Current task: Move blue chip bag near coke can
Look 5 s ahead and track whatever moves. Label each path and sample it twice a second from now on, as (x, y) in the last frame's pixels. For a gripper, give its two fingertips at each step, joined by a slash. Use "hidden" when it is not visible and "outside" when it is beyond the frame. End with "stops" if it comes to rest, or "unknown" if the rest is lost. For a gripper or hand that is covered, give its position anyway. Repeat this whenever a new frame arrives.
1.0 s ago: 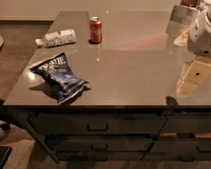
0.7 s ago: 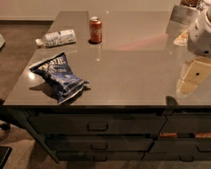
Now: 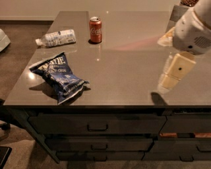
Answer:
blue chip bag: (59, 77) (59, 77) (59, 77) (59, 77) (59, 77) (59, 77) (59, 77) (59, 77) (56, 77) (62, 65) (72, 49)
robot gripper: (162, 91)/(159, 42) (131, 90)/(138, 44) (104, 91)/(122, 48) (87, 89)/(109, 49) (83, 88)/(105, 50) (71, 92)/(92, 55) (59, 95)/(78, 60) (51, 95)/(67, 66) (52, 88)/(60, 74) (62, 70)/(65, 64) (71, 53)/(75, 46)

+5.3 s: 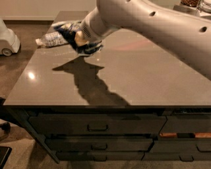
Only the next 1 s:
blue chip bag: (78, 38) (86, 33) (95, 33)
robot gripper: (77, 41)/(81, 35) (86, 36)/(89, 30) (94, 36)/(97, 31)

